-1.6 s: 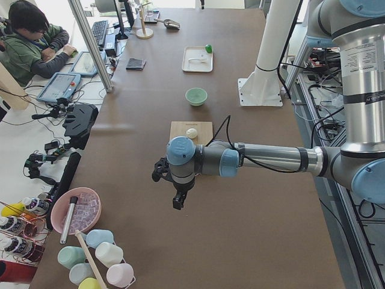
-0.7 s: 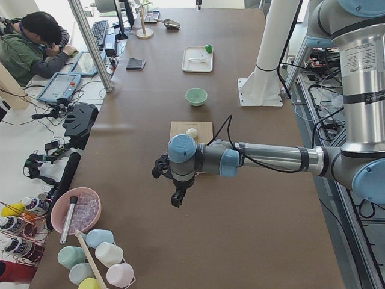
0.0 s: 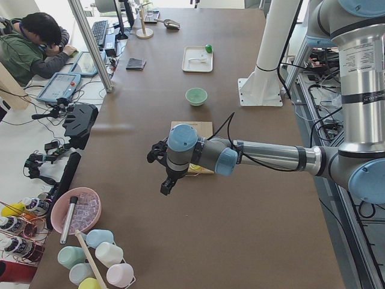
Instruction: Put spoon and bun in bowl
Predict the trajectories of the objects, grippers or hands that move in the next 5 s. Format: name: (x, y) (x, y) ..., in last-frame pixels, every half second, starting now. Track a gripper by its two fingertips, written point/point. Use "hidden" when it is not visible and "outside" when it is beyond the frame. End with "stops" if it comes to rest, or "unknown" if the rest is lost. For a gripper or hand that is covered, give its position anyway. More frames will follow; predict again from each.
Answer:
white spoon: (198, 60) (198, 60) (198, 60) (198, 60) (198, 60) (198, 61) (197, 65) (196, 74) (195, 87) (193, 93) (192, 94)
robot's left gripper: (158, 186)/(172, 171) (164, 181)/(177, 166) (165, 170)/(177, 154) (165, 169)/(177, 153) (165, 169)/(177, 153) (165, 169)/(177, 154) (165, 170)/(177, 154) (165, 169)/(177, 154) (166, 169)/(177, 153) (165, 168)/(176, 152) (164, 161)/(175, 145)
robot's right gripper: (190, 7)/(187, 4) (186, 23)/(185, 19) (188, 45)/(188, 40) (192, 57)/(193, 51) (192, 61)/(193, 56) (192, 60)/(192, 59) (189, 64)/(190, 63) (188, 74)/(189, 73) (188, 87)/(189, 86) (189, 89)/(192, 87) (185, 81)/(191, 75)

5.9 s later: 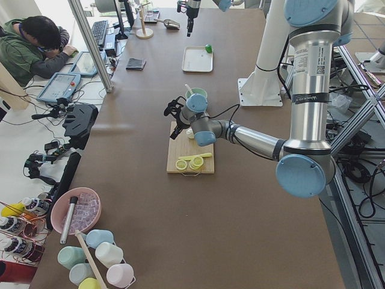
white bun: (191, 133) (191, 133) (191, 133) (193, 125) (195, 110) (197, 95) (198, 95) (198, 97) stops
robot's left gripper: (173, 137)/(182, 125) (182, 134)/(190, 123) (186, 136)/(192, 128) (186, 127)/(188, 125) (188, 100)/(189, 97) (193, 89)/(194, 86) (192, 92)/(196, 80) (182, 106)/(188, 93) (169, 139)/(179, 125) (159, 175)/(172, 160) (180, 221)/(191, 203)
robot's right gripper: (187, 36)/(187, 28) (187, 28)/(185, 21) (185, 29)/(183, 22) (185, 29)/(183, 22) (185, 29)/(183, 22) (185, 29)/(183, 22) (185, 29)/(183, 22) (181, 22)/(179, 15) (183, 8)/(180, 2) (190, 3)/outside (192, 5)/(189, 0)

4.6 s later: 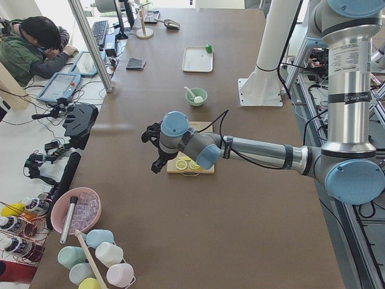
robot's left gripper: (160, 182)/(174, 167) (181, 228)/(192, 209) (179, 221)/(187, 200) (180, 214)/(187, 193) stops
robot's right gripper: (191, 4)/outside (192, 6)/(189, 1) (193, 7)/(190, 2) (193, 7)/(190, 2) (193, 7)/(190, 3) (193, 9)/(190, 5) stops

